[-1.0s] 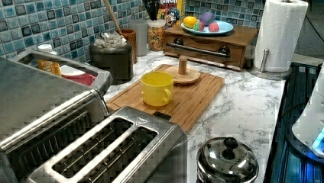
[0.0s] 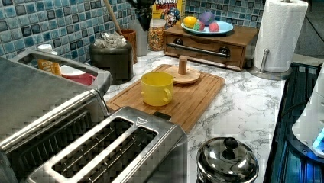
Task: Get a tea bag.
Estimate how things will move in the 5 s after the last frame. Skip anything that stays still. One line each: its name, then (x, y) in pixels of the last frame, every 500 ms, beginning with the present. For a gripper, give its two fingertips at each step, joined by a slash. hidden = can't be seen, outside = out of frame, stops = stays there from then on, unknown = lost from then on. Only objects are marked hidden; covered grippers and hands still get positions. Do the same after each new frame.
white tea bag: (101, 41) (101, 41) (101, 41) (101, 41) (101, 41) (101, 41) (100, 41) (100, 36) (101, 12) (123, 4) (136, 19)
black robot gripper: (144, 31)/(147, 30) (130, 27)/(140, 26) (115, 23)/(133, 22) (106, 25)/(127, 24) (101, 32)/(122, 29) (96, 38)/(117, 35) (97, 39)/(109, 37) (99, 34)/(102, 34) (101, 10)/(104, 9) outside (134, 17)/(137, 17)

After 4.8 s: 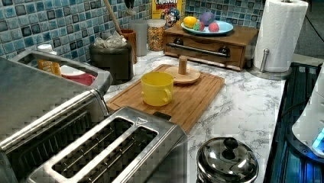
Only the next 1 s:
white tea bag: (131, 11) (143, 28) (144, 32)
black robot gripper: (129, 9)/(132, 9) (141, 26)/(144, 25) (143, 29)/(146, 29)

